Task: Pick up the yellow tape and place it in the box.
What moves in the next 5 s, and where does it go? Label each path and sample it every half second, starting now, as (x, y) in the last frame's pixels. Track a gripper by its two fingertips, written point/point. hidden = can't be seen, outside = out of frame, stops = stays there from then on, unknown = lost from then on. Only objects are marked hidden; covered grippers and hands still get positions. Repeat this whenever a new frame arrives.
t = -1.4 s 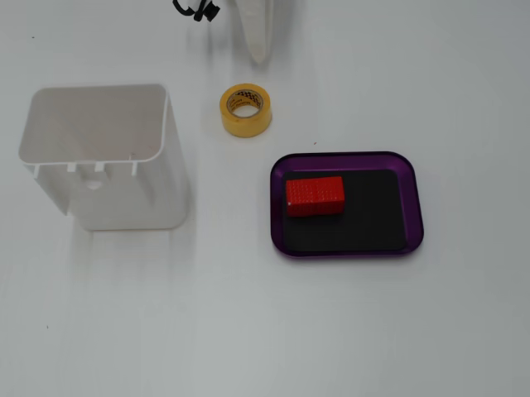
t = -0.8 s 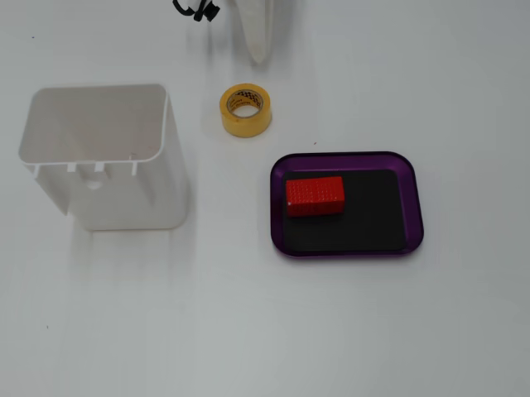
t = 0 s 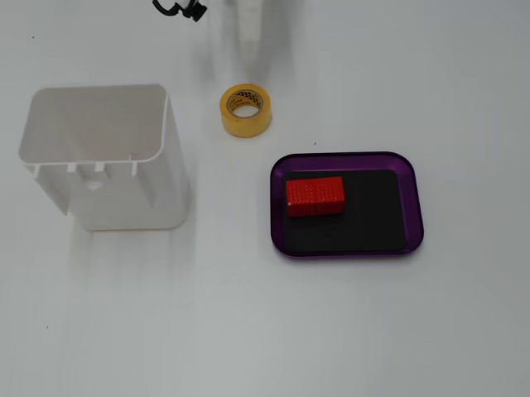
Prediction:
yellow tape roll: (245, 110) (245, 110) (245, 110) (248, 104) (289, 71) (350, 61) (372, 130) (388, 187) (383, 198) (381, 203) (381, 203)
white robot gripper: (249, 62)/(248, 56) (240, 81)/(241, 67) (234, 96)/(236, 76) (241, 98)/(242, 80) (286, 68)/(283, 53) (345, 56)/(339, 42) (364, 124)/(357, 109) (382, 168)/(371, 151) (391, 116)/(369, 94) outside outside

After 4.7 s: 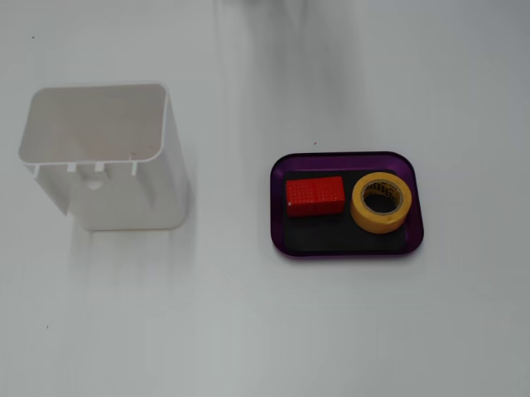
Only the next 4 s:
white robot gripper: outside outside (292, 58)/(290, 52) (288, 70)/(286, 65) (287, 64)/(286, 60) stops

